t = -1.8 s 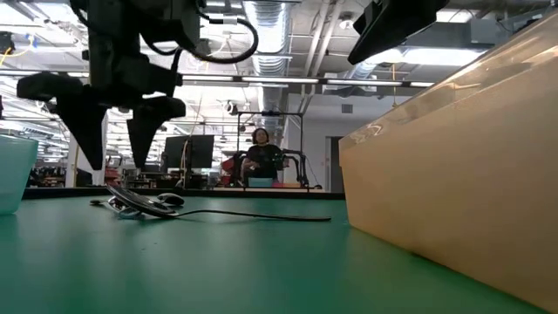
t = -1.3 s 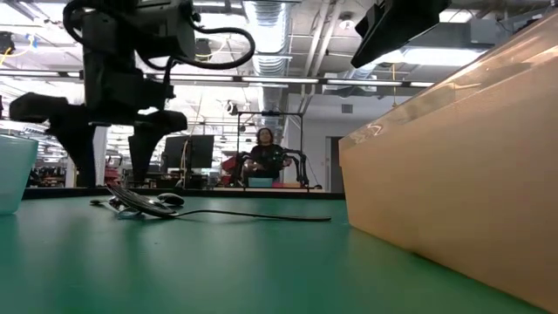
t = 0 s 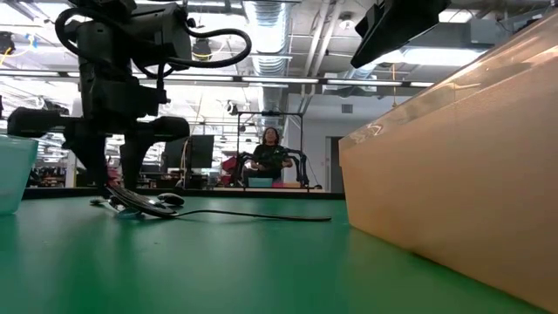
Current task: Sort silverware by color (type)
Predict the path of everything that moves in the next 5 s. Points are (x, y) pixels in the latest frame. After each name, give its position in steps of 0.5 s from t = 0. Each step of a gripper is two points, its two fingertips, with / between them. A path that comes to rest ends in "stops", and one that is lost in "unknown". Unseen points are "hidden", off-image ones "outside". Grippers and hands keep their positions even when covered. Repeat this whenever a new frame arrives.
small metal spoon: (110, 204) (110, 204) (110, 204) (110, 204) (110, 204) (111, 205) (127, 199) (154, 185) (164, 170) (163, 129) (110, 71)
metal fork: (153, 204) (153, 204) (153, 204) (153, 204) (153, 204) (153, 204) (165, 204) (181, 204) stops
large dark metal spoon: (208, 210) (208, 210) (208, 210) (208, 210) (208, 210) (208, 210) (214, 211) (224, 211) stops
robot's left gripper: (128, 196)/(109, 199) (126, 196)/(126, 196) (130, 195)/(130, 195) (133, 196)/(103, 199) (116, 218)/(84, 220) (118, 211)/(116, 211) (119, 208)/(119, 208) (149, 185)/(149, 185) (153, 174)/(153, 174) (160, 144)/(160, 144) (96, 80)/(96, 80)
robot's right gripper: (359, 62)/(354, 66) (359, 63)/(354, 66) (359, 63)/(354, 67) (359, 63)/(354, 67) (360, 65)/(355, 68) (360, 65)/(355, 69) (358, 69)/(353, 73) (359, 73)/(354, 76) (360, 74)/(356, 77) (362, 75)/(357, 79) (365, 78)/(360, 81)

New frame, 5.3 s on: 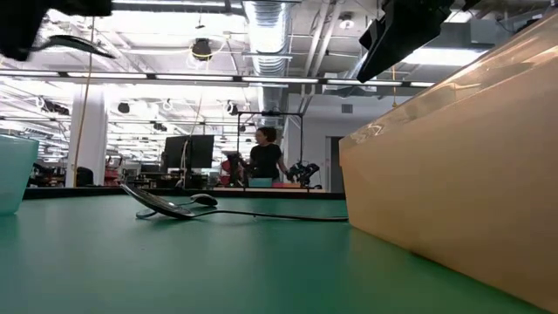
small metal spoon: (51, 44) (9, 30) hidden hidden hidden hidden hidden hidden hidden hidden hidden
robot's left gripper: (16, 59)/(16, 59) outside outside outside outside outside outside outside (129, 57)/(122, 56) (171, 55)/(162, 55) (177, 29)/(169, 26)
robot's right gripper: (364, 79)/(359, 82) (364, 79)/(359, 82) (364, 79)/(359, 82) (363, 79)/(359, 82) (357, 83)/(353, 86) (355, 85)/(352, 88) (350, 81)/(347, 84) (341, 73)/(339, 77) (337, 69)/(335, 73) stops

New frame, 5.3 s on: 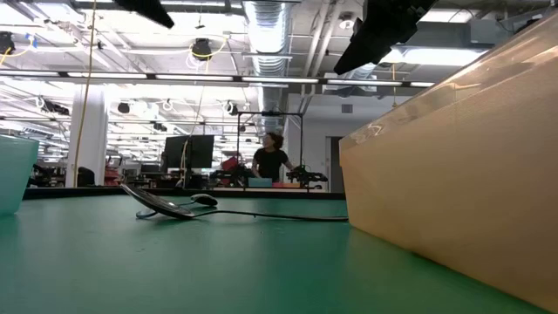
metal fork: (181, 204) (181, 204) (181, 204) (181, 204) (181, 204) (181, 204) (180, 204) (177, 202) (174, 201) (196, 185) hidden
robot's left gripper: (172, 27)/(165, 20) (182, 40)/(176, 28) (188, 46)/(181, 33) (187, 50)/(178, 40) (188, 96)/(185, 90) (199, 137)/(202, 136) (187, 175)/(195, 177) (186, 195)/(195, 198) (189, 206)/(191, 207) (215, 191)/(215, 191) (283, 55)/(283, 54)
robot's right gripper: (338, 69)/(336, 73) (321, 50)/(319, 55) (296, 21)/(296, 27) (263, 18)/(262, 25) outside (316, 9)/(313, 21) (382, 13)/(376, 28) outside/(392, 14) outside/(389, 8) outside outside

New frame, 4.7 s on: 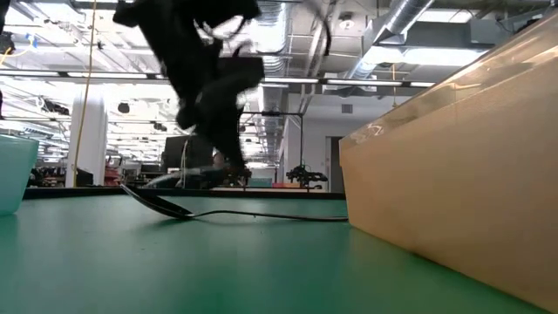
robot's left gripper: (240, 169)/(240, 169) outside outside outside outside outside outside outside outside outside outside

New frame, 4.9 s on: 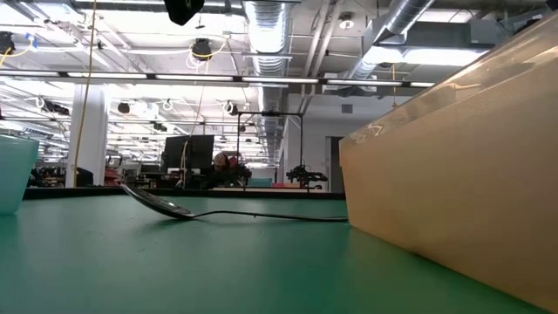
large dark metal spoon: (224, 211) (224, 211) (224, 211) (224, 211) (224, 212) (209, 187) (231, 37) (263, 2) hidden hidden (320, 10)
robot's left gripper: outside (238, 16)/outside (249, 134)/(244, 131) (239, 191)/(228, 202) (223, 226)/(217, 230) (215, 200)/(215, 200) (268, 29)/(268, 29) outside outside outside outside
robot's right gripper: outside outside outside outside outside outside outside/(428, 1) outside outside outside outside

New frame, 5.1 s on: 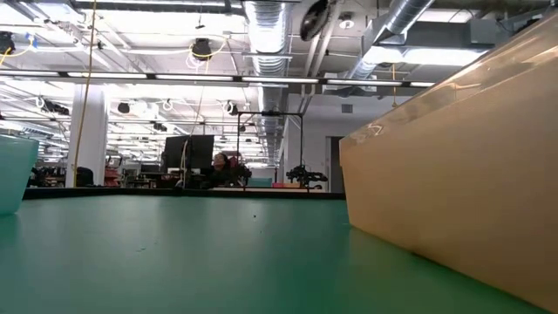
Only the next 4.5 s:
large dark metal spoon: (320, 10) (422, 28) hidden hidden hidden hidden hidden hidden hidden hidden
robot's right gripper: outside outside/(379, 0) outside (484, 37)/(484, 40) (487, 64)/(484, 81) outside outside outside outside/(454, 5) (452, 24)/(442, 44)

